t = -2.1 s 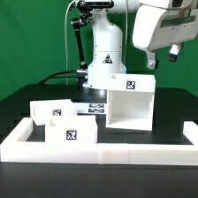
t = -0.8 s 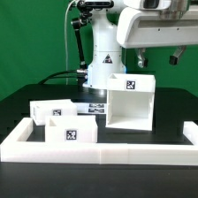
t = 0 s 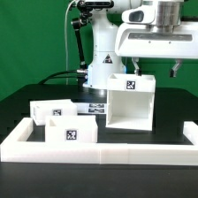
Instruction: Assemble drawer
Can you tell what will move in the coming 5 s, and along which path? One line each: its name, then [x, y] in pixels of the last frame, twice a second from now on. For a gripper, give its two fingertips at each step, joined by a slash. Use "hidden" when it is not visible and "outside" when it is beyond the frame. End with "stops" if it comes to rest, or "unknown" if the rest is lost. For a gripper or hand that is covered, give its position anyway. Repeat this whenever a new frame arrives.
white drawer housing: [131, 102] [131, 102] [131, 102] [132, 102] [133, 102] [134, 103] [142, 109] [151, 116] [154, 118] [154, 117] [156, 116]
gripper: [142, 75]/[169, 75] [143, 78]/[170, 79] [142, 84]/[168, 84] [151, 84]/[160, 84] [155, 84]/[156, 84] [156, 85]/[157, 85] [165, 89]/[166, 89] [176, 95]/[178, 95] [182, 97]/[184, 97] [184, 96]/[186, 96] [182, 97]/[184, 97]

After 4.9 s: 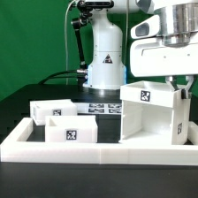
white drawer housing: [155, 116] [161, 115] [168, 115] [174, 117] [178, 120] stops
gripper: [182, 98]/[184, 98] [183, 97]/[185, 97] [179, 98]/[180, 98] [182, 100]/[182, 101] [188, 105]/[188, 106] [187, 105]/[192, 107] [171, 87]/[194, 87] [165, 86]/[192, 85] [143, 80]/[179, 75] [120, 84]/[155, 78] [87, 98]/[120, 92]

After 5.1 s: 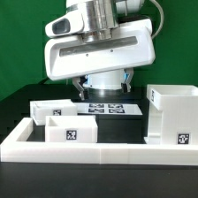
white drawer with knob: [71, 131] [71, 131] [71, 131] [71, 131] [71, 131] [69, 131] [67, 131] [66, 131] [74, 127] [75, 128] [83, 129]
gripper: [88, 98]/[122, 92] [77, 110]/[109, 106] [71, 120]/[103, 116] [73, 125]/[104, 122] [74, 134]/[103, 131] [75, 134]/[100, 133] [86, 134]/[89, 133] [86, 134]/[88, 133] [93, 127]/[95, 126] stops

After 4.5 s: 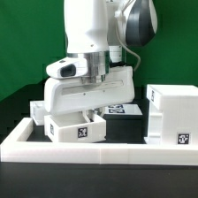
white drawer with knob: [75, 128] [83, 129] [91, 130] [99, 131] [104, 132] [107, 133] [110, 133] [110, 133] [113, 134] [119, 135] [124, 136]
gripper: [92, 128]/[94, 127] [92, 128]/[94, 127] [91, 128]/[92, 127] [99, 128]/[99, 127] [103, 128]/[103, 128] [105, 129]/[105, 129] [106, 129]/[106, 129] [105, 130]/[105, 130] [105, 132]/[105, 131] [106, 133]/[106, 132] [115, 134]/[115, 133]

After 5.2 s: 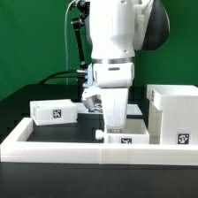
white drawer with knob: [126, 137] [128, 137] [130, 136] [129, 136] [132, 136] [135, 136] [138, 136] [138, 137] stops
gripper: [115, 134]/[115, 133] [118, 135]/[118, 134] [119, 135]/[119, 134] [118, 134]/[117, 133] [122, 134]/[122, 133] [122, 134]/[122, 133] [125, 134]/[125, 133] [129, 134]/[129, 134] [129, 135]/[128, 133] [125, 139]/[125, 129] [128, 131]/[128, 120]

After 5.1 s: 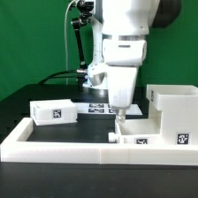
white drawer with knob: [139, 138] [139, 138] [139, 138] [139, 138] [139, 138] [139, 138] [140, 137] [142, 137] [148, 137] [156, 137] [166, 137]
gripper: [126, 127]/[126, 115] [100, 112]/[103, 101] [87, 126]/[90, 115] [91, 129]/[94, 119] [100, 130]/[103, 122] [99, 135]/[102, 126] [109, 141]/[110, 131] [115, 142]/[114, 132] [121, 145]/[118, 135] [127, 147]/[122, 138] [149, 147]/[142, 137]

